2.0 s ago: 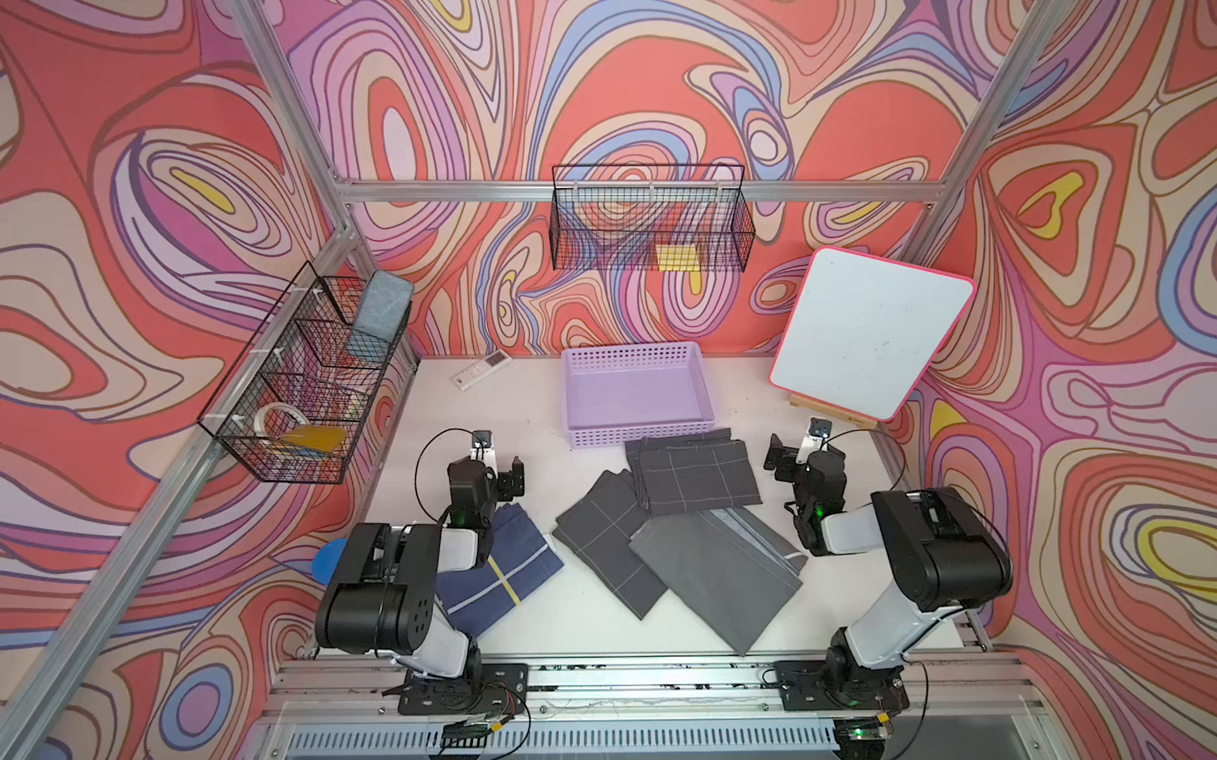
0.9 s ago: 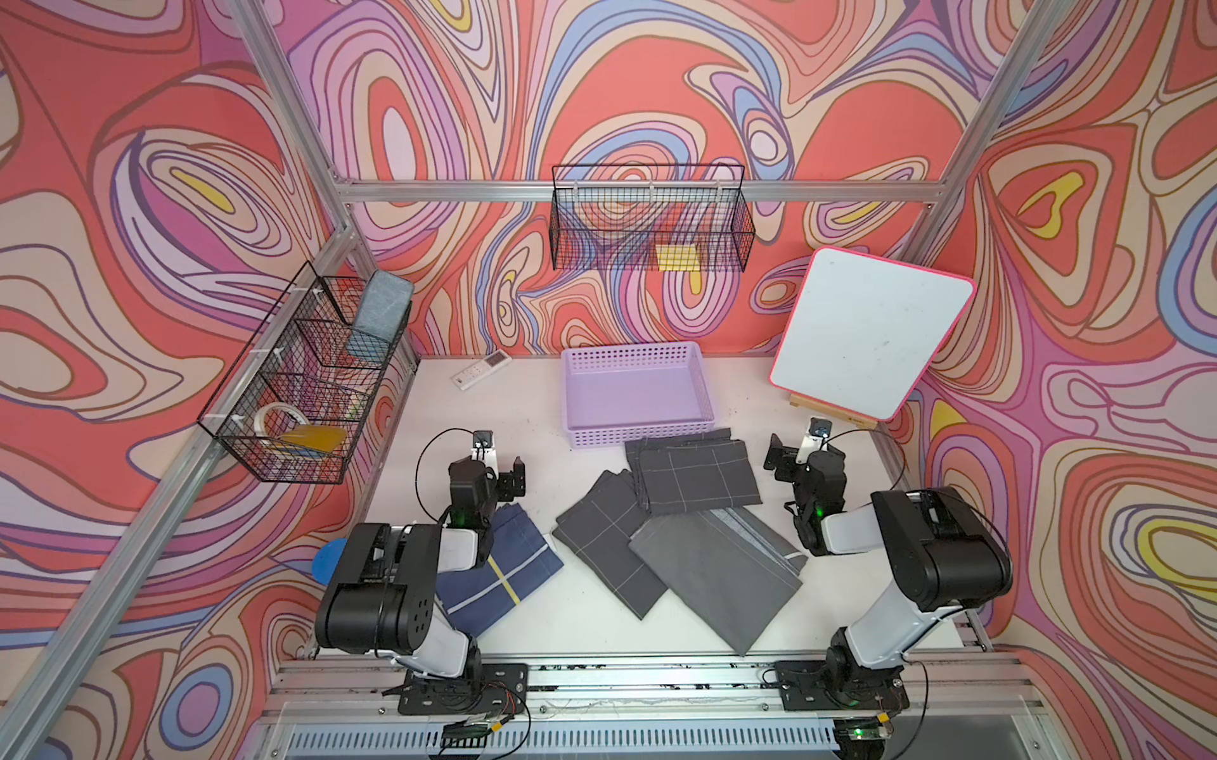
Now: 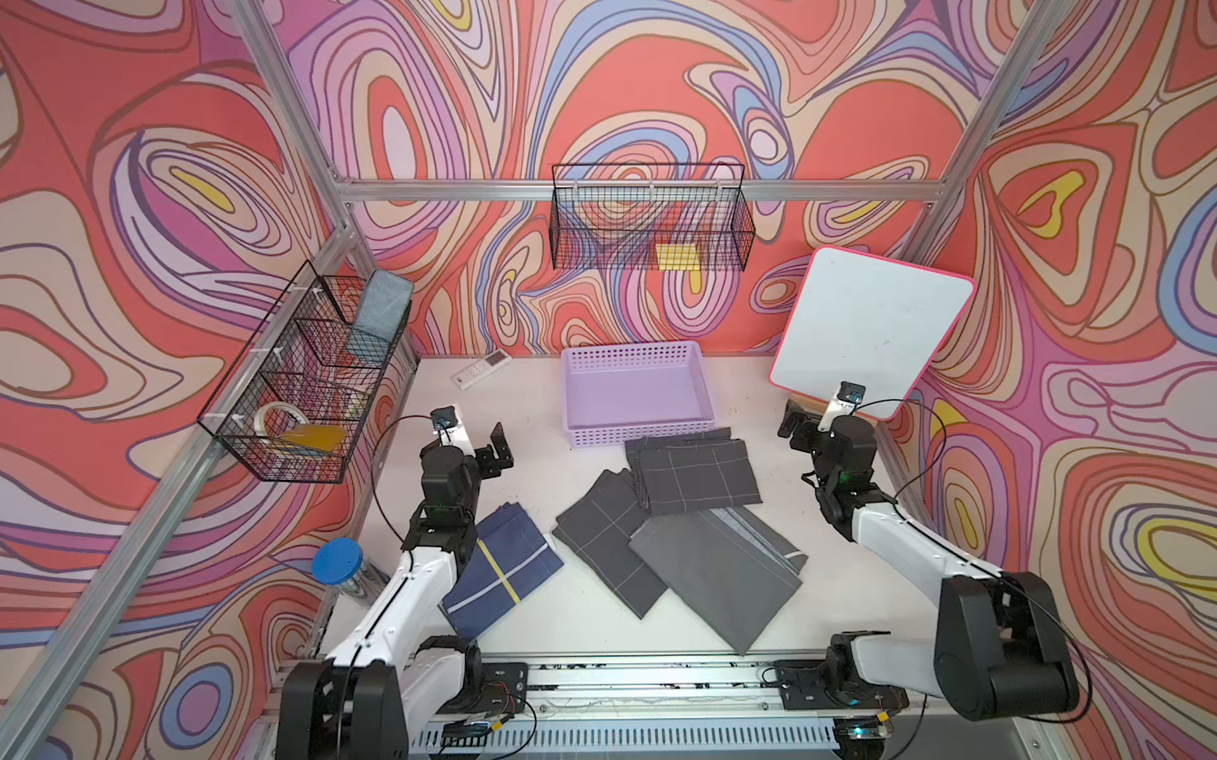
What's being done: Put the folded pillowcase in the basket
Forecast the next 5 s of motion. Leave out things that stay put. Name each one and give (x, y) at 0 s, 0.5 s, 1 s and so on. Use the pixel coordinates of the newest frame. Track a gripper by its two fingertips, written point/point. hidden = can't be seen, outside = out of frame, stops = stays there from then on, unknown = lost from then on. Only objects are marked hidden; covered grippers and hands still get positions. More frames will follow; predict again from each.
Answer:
robot's left gripper: (452, 436)/(500, 427) (514, 461)/(551, 448) (589, 466)/(626, 459) (617, 457)/(650, 453) (619, 462)/(650, 460) (639, 465)/(657, 464) (649, 468)/(651, 468) (649, 471)/(651, 471) (649, 470)/(651, 470) (649, 475)/(651, 475) (654, 460)/(656, 460)
robot's right gripper: (791, 404)/(839, 416) (752, 424)/(789, 435) (746, 443)/(779, 453) (750, 443)/(784, 454) (751, 442)/(785, 453) (750, 445)/(784, 455) (745, 451)/(773, 459) (733, 455)/(753, 461) (727, 452)/(735, 455) (731, 460)/(732, 460) (744, 445)/(746, 445)

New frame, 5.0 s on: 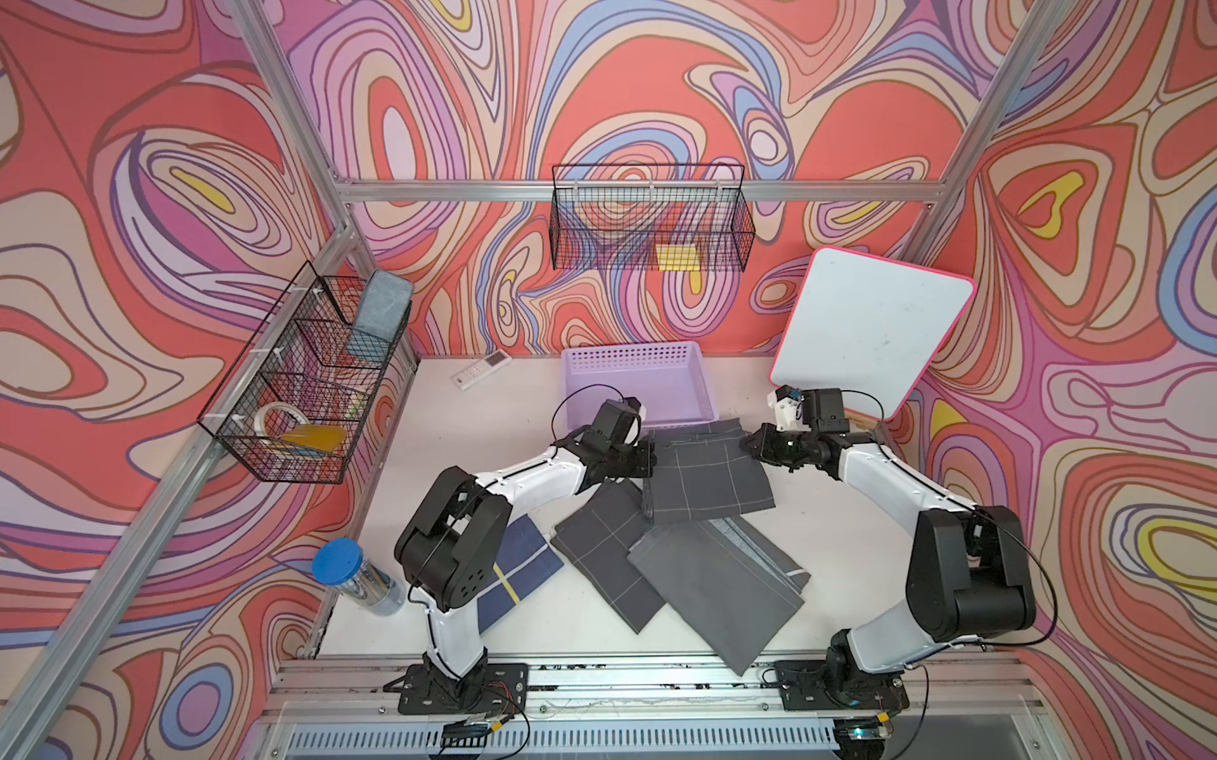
dark grey checked pillowcase: (705, 471) (702, 448) (660, 395) (641, 383) (639, 388) (639, 397) (637, 397) (637, 397) (637, 397) (641, 410) (641, 417)
robot's left gripper: (654, 461)/(655, 461) (649, 434)/(651, 434) (613, 382)/(615, 382) (600, 363)/(602, 363) (600, 377)/(602, 378) (581, 372)/(612, 375) (561, 380)/(601, 380) (554, 420)/(595, 417) (568, 423)/(605, 419) (570, 440)/(605, 434) (555, 453)/(595, 446)
robot's right gripper: (744, 445)/(745, 446) (746, 423)/(748, 423) (702, 371)/(704, 372) (677, 354)/(678, 355) (674, 366)/(676, 366) (668, 367)/(685, 371) (688, 363)/(710, 369) (705, 395)/(729, 399) (697, 405)/(716, 408) (700, 420)/(718, 423) (712, 423)/(740, 430)

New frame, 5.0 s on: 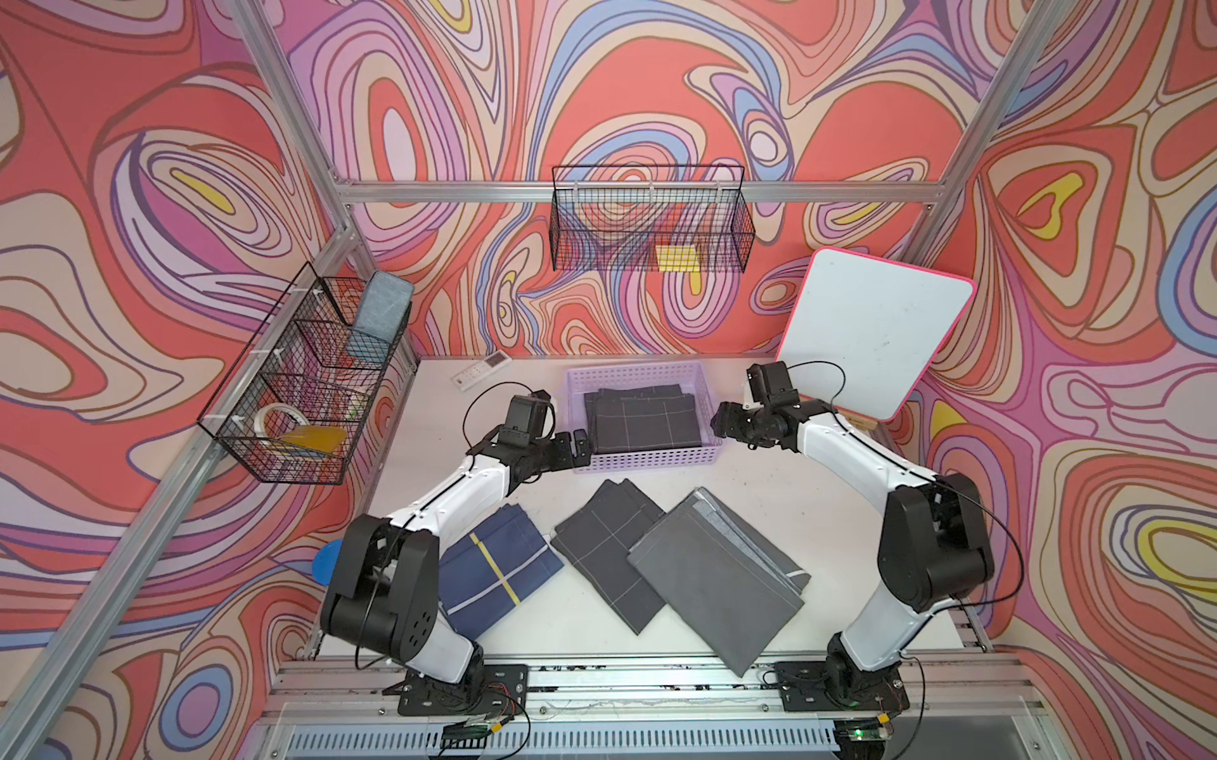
grey pillowcase with pale stripe: (719, 578) (719, 578) (719, 578) (719, 578) (719, 578) (723, 583) (706, 565) (689, 548) stops
robot's left gripper: (553, 454)/(593, 447) (604, 476)/(646, 486) (651, 492)/(687, 508) (661, 508)/(690, 523) (671, 520)/(694, 531) (683, 529)/(686, 530) (660, 517)/(662, 518) (635, 510)/(637, 511) (635, 507)/(650, 508) stops
robot's right gripper: (714, 423)/(743, 429) (744, 457)/(775, 468) (766, 498)/(799, 512) (768, 510)/(801, 525) (768, 510)/(801, 525) (768, 510)/(801, 525) (764, 514)/(797, 528) (747, 529)/(779, 542) (738, 529)/(768, 541) (740, 528)/(745, 530) (744, 510)/(746, 511)

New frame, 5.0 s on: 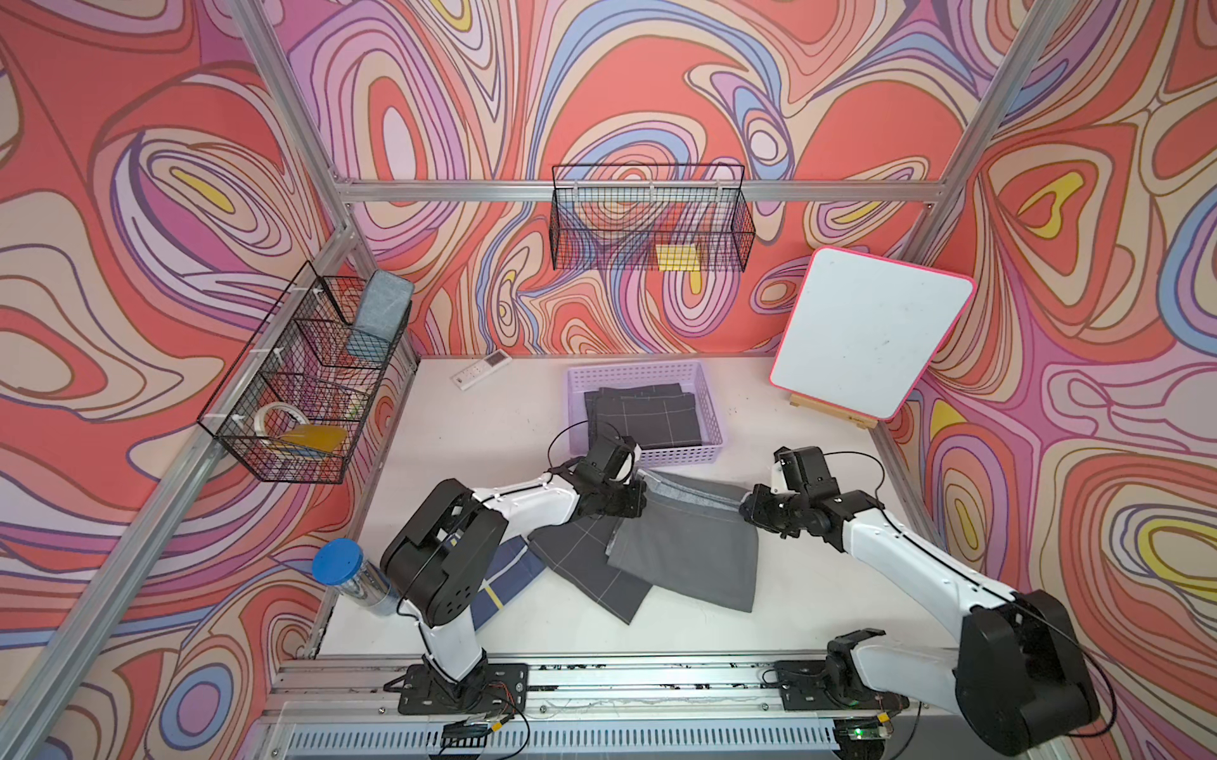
grey pillowcase with pale stripe: (687, 540) (692, 513) (667, 437) (643, 397) (645, 399) (645, 410) stops
robot's left gripper: (643, 504)/(645, 504) (641, 482)/(643, 482) (615, 419)/(616, 419) (596, 390)/(598, 390) (599, 394)/(601, 393) (601, 405)/(603, 405) (575, 400)/(608, 394) (549, 442)/(589, 435) (556, 500)/(598, 497) (546, 518)/(589, 514) (561, 530)/(604, 529)
robot's right gripper: (744, 510)/(746, 511) (754, 485)/(756, 485) (726, 403)/(727, 403) (691, 356)/(693, 356) (688, 360)/(690, 360) (687, 378)/(688, 378) (686, 369)/(704, 372) (699, 388)/(725, 394) (681, 466)/(710, 470) (684, 493)/(720, 495) (685, 496)/(722, 500)

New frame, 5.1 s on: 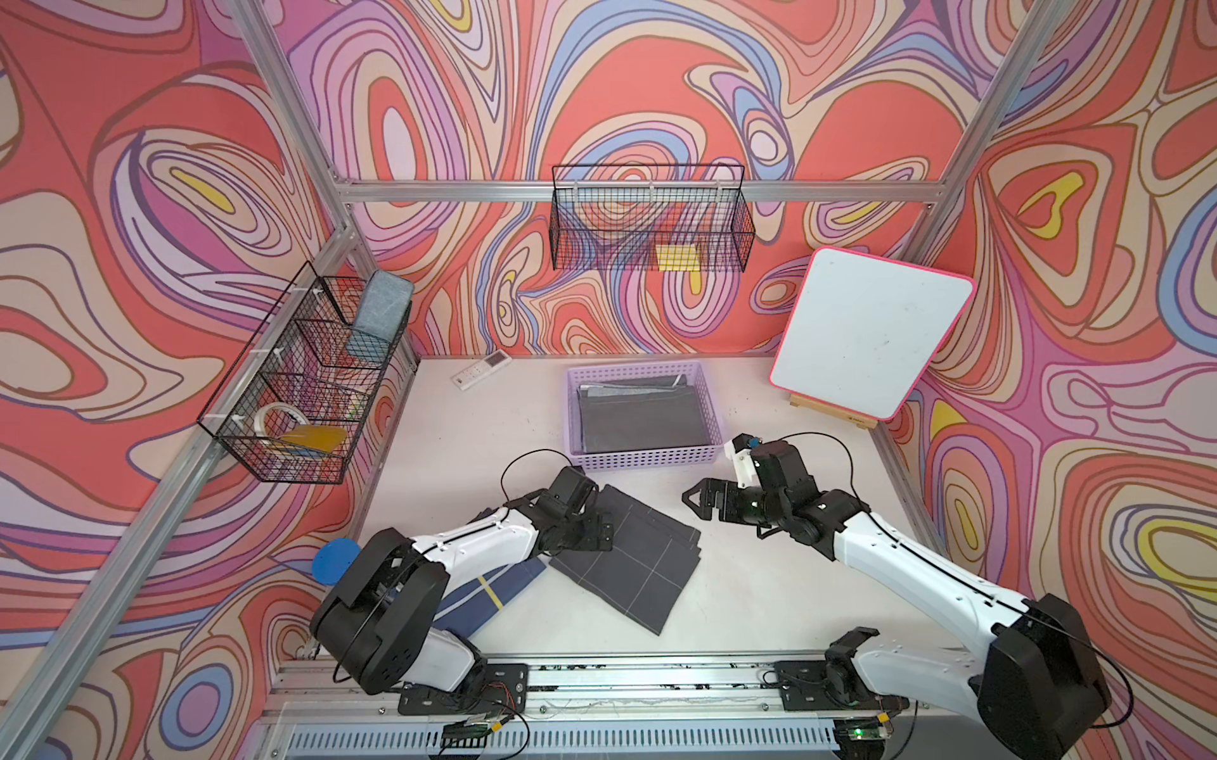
dark grey checked pillowcase: (627, 557) (658, 571) (664, 574) (664, 574) (658, 574) (652, 574) (652, 574) (652, 565) (651, 521) (649, 469) (646, 407)
robot's left gripper: (568, 535)/(612, 535) (598, 563)/(642, 568) (585, 555)/(632, 557) (581, 558)/(628, 560) (577, 559)/(620, 562) (589, 551)/(620, 553) (608, 552)/(613, 553) (610, 552)/(613, 553) (612, 524)/(615, 524) (604, 445)/(607, 445) (609, 394)/(612, 394)
robot's right gripper: (686, 498)/(723, 503) (701, 527)/(740, 535) (711, 553)/(747, 562) (706, 552)/(736, 560) (698, 542)/(714, 545) (695, 543)/(710, 545) (693, 543)/(704, 544) (694, 544)/(696, 544) (694, 507)/(696, 508) (684, 422)/(686, 422) (678, 373)/(679, 373)

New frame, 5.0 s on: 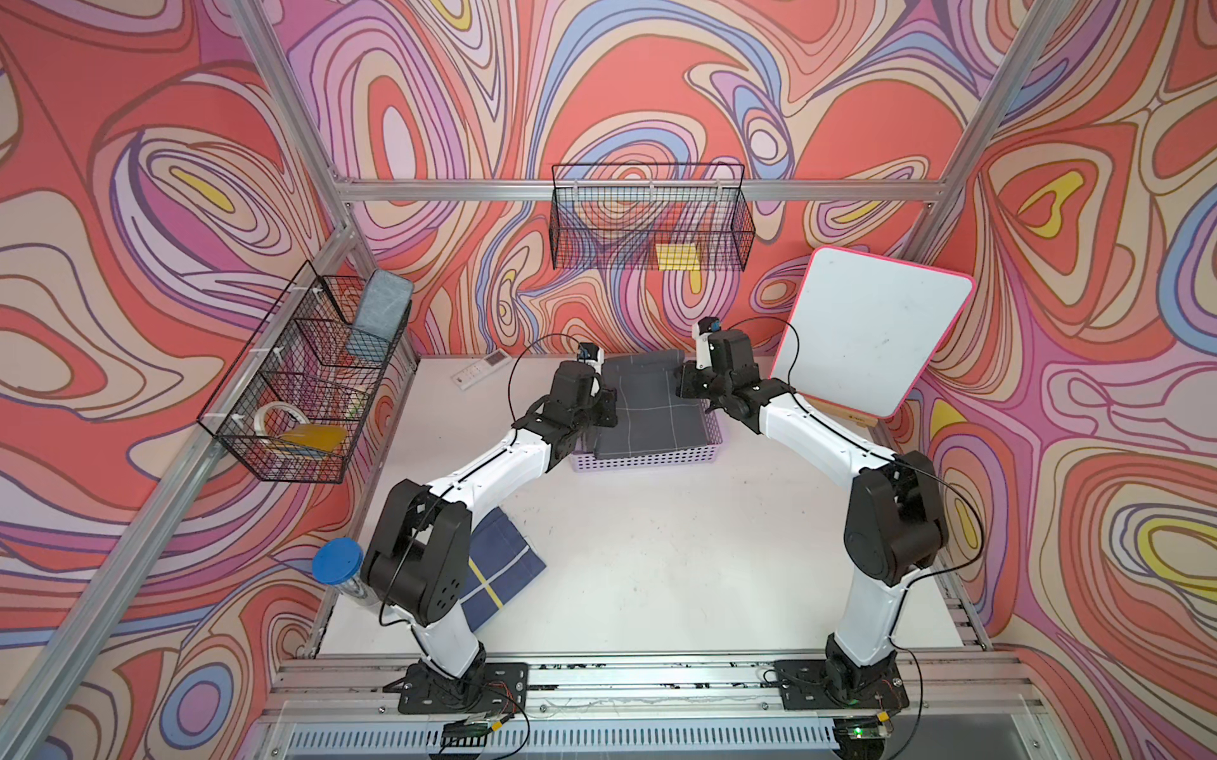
navy pillowcase with yellow stripe: (474, 572) (474, 572) (474, 572) (474, 572) (474, 572) (474, 572) (474, 572) (474, 572) (485, 572) (520, 570) (571, 564)
robot's left gripper: (609, 394)/(612, 394) (603, 392)/(606, 392) (592, 398)/(614, 395) (565, 385)/(605, 378) (528, 450)/(571, 440) (485, 484)/(533, 471) (460, 498)/(509, 480) (457, 508)/(507, 490) (458, 510)/(508, 492) (471, 517)/(519, 501) (491, 530)/(538, 517)
robot's right gripper: (678, 373)/(679, 373) (672, 369)/(674, 369) (668, 378)/(681, 379) (674, 372)/(696, 374) (616, 436)/(638, 432) (551, 520)/(573, 512) (516, 542)/(534, 535) (522, 548)/(530, 545) (531, 550)/(531, 549) (569, 549)/(570, 549) (632, 548)/(633, 548)

